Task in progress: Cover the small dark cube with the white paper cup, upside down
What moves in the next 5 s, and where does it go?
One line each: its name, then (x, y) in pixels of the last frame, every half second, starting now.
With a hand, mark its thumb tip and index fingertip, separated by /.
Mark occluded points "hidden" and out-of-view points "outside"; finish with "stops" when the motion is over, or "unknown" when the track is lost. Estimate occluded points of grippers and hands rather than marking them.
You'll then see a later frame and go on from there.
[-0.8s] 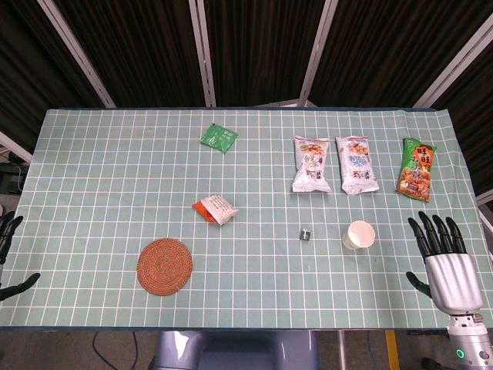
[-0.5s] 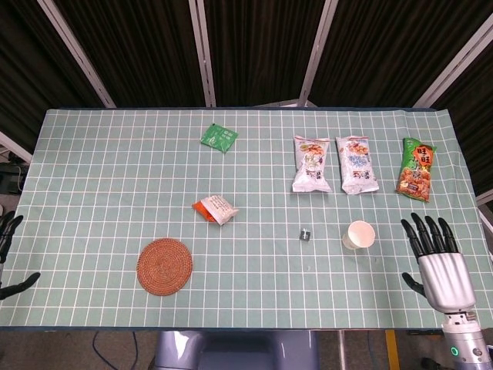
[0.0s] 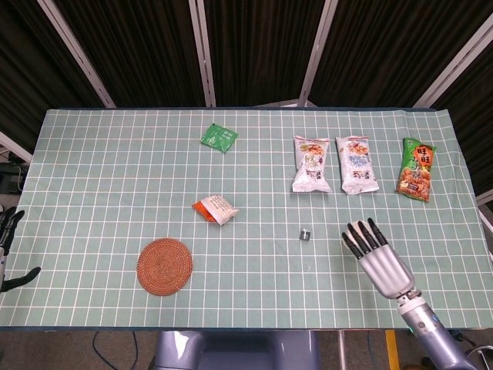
white paper cup: (359, 235) (359, 235) (364, 236) (365, 237) (347, 235) (335, 247) (337, 249) (341, 248) (344, 247) (346, 246) (345, 242)
left robot hand: (40, 268)/(24, 211) (39, 267)/(22, 210) (42, 269)/(27, 212) (44, 270)/(31, 213) stops
right robot hand: (359, 261)/(343, 234) (356, 251)/(327, 234) (368, 251)/(349, 228) (376, 250)/(366, 222) (358, 247)/(359, 218) (342, 258)/(331, 229) (350, 267)/(326, 228) (350, 265)/(318, 232) (348, 261)/(317, 236) (355, 257)/(346, 231) (352, 254)/(353, 232)

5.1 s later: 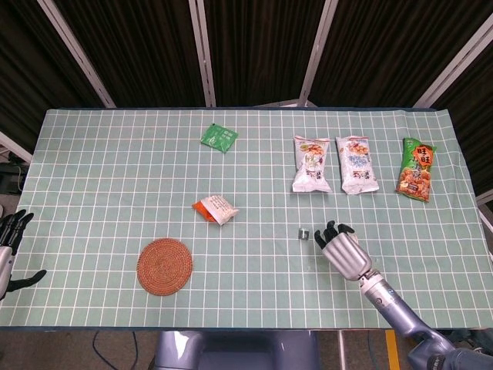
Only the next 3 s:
white paper cup: (344, 241) (314, 227) (303, 222) (301, 221) (305, 228) stops
right robot hand: (350, 253)/(354, 231) (315, 239)/(304, 210) (301, 232)/(295, 201) (297, 231)/(294, 199) (299, 238)/(297, 201) (304, 241)/(303, 198) (357, 245)/(356, 194)

